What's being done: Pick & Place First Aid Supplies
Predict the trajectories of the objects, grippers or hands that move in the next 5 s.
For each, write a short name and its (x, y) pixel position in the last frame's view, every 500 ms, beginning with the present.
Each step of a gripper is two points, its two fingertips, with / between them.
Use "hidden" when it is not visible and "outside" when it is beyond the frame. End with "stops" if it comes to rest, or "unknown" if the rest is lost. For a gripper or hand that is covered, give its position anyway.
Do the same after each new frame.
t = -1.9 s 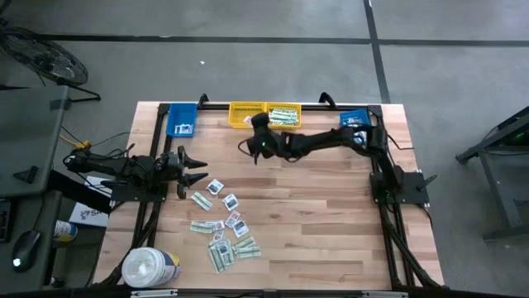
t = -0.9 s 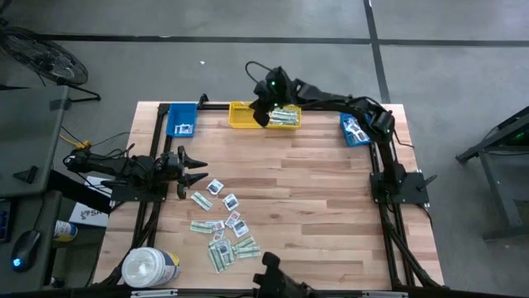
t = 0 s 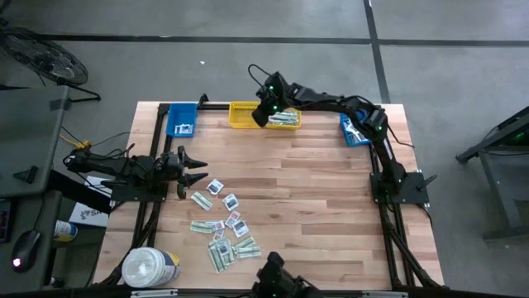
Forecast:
robot's right gripper: (253, 113)/(253, 113) (256, 116)/(258, 112) (261, 149)/(262, 143) (261, 189)/(260, 182) (272, 216)/(269, 210) (267, 250)/(262, 244) (265, 256)/(260, 251) (258, 252)/(255, 245) (257, 257)/(254, 250) (259, 254)/(257, 247) (263, 253)/(262, 250)

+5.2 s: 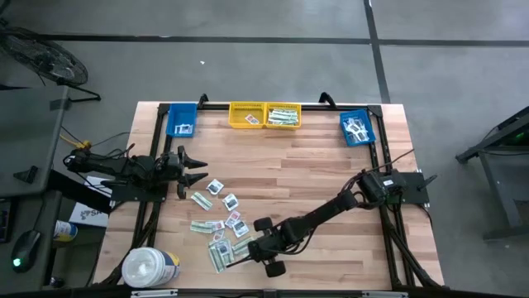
green wrapped bandage: (248, 251) (261, 248) hidden hidden hidden (280, 118) stops
robot's right gripper: (264, 252)/(264, 251) (272, 243)/(272, 242) (281, 214)/(281, 214) (282, 163)/(282, 163) (289, 123)/(289, 123) (288, 108)/(288, 108) (286, 110)/(286, 110) (285, 112)/(285, 112) (286, 112)/(286, 112) (287, 117)/(289, 110) (293, 125)/(294, 119)

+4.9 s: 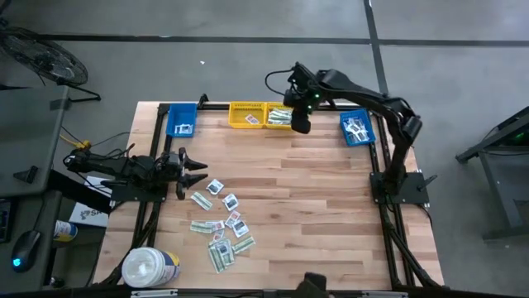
robot's left gripper: (207, 166)/(207, 175) (206, 162)/(208, 170) (202, 158)/(206, 166) (205, 167)/(211, 171) (204, 179)/(210, 181) (205, 186)/(211, 188) (208, 185)/(213, 188) (210, 186)/(214, 188) (212, 187)/(214, 188) (212, 188)/(212, 188) (217, 185)/(217, 185)
robot's right gripper: (292, 122)/(293, 116) (297, 140)/(297, 133) (302, 156)/(303, 149) (296, 168)/(297, 161) (294, 177)/(294, 169) (294, 182)/(295, 174) stops

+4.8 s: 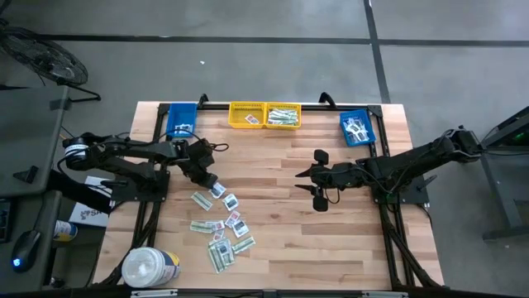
blue and white square packet: (217, 190) (228, 179) (250, 167) (264, 160) (265, 161) (266, 161) (267, 158) (269, 155) hidden hidden hidden
robot's left gripper: (213, 188)/(213, 188) (224, 175)/(224, 176) (247, 162)/(247, 162) (258, 158)/(258, 158) (259, 159)/(259, 159) (259, 159)/(259, 159) (259, 159)/(259, 163) (242, 141)/(247, 152) (235, 150)/(239, 161) (236, 160)/(239, 170) (236, 162)/(239, 171)
robot's right gripper: (295, 186)/(295, 177) (294, 186)/(294, 178) (274, 181)/(276, 173) (272, 173)/(275, 165) (269, 168)/(271, 160) (269, 164)/(270, 163) (270, 162)/(270, 162) (285, 147)/(285, 147) (329, 127)/(329, 127) (354, 125)/(354, 125) (358, 129)/(358, 129)

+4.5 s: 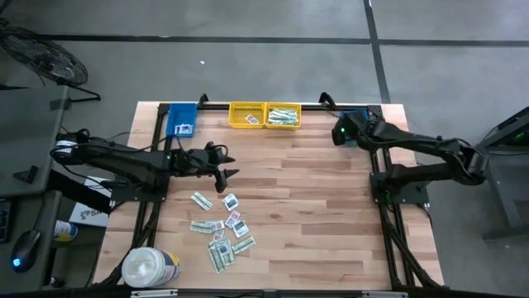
blue and white square packet: (231, 202) (231, 202) (231, 202) (231, 202) (231, 202) (231, 202) (231, 202) (231, 202) (231, 202) (229, 203) (238, 189)
robot's left gripper: (236, 160)/(239, 170) (236, 162)/(239, 171) (236, 163)/(239, 172) (235, 163)/(239, 172) (226, 172)/(231, 180) (225, 187)/(225, 195) (226, 195)/(222, 203) (230, 198)/(225, 205) (230, 200)/(225, 207) (224, 204)/(224, 205) (240, 186)/(240, 186)
robot's right gripper: (354, 125)/(354, 125) (358, 129)/(358, 129) (355, 127)/(363, 125) (362, 118)/(371, 116) (328, 136)/(333, 132) (306, 159)/(308, 152) (304, 169)/(305, 162) (304, 170)/(305, 162) (304, 170)/(305, 162) (304, 170)/(305, 162) (301, 166)/(302, 159)

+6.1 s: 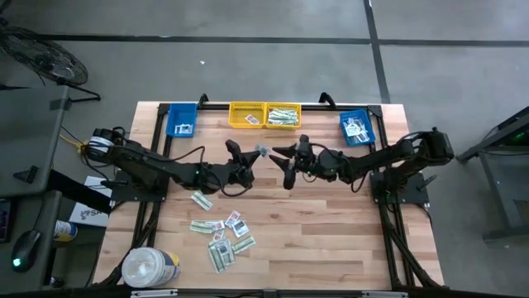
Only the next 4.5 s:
blue and white square packet: (262, 150) (266, 150) (268, 151) (268, 151) (276, 146) hidden hidden hidden hidden hidden
robot's left gripper: (259, 151)/(259, 151) (264, 151)/(264, 151) (265, 152)/(265, 152) (265, 152)/(266, 153) (259, 144)/(263, 152) (253, 149)/(257, 159) (250, 151)/(253, 161) (241, 165)/(243, 172) (239, 168)/(240, 176) (239, 168)/(240, 176)
robot's right gripper: (269, 156)/(272, 150) (269, 156)/(272, 150) (269, 154)/(270, 150) (269, 154)/(269, 153) (272, 148)/(272, 148) (319, 122)/(319, 122) (349, 123)/(349, 123) (353, 125)/(353, 125) (350, 124)/(353, 122) (348, 120)/(351, 119)

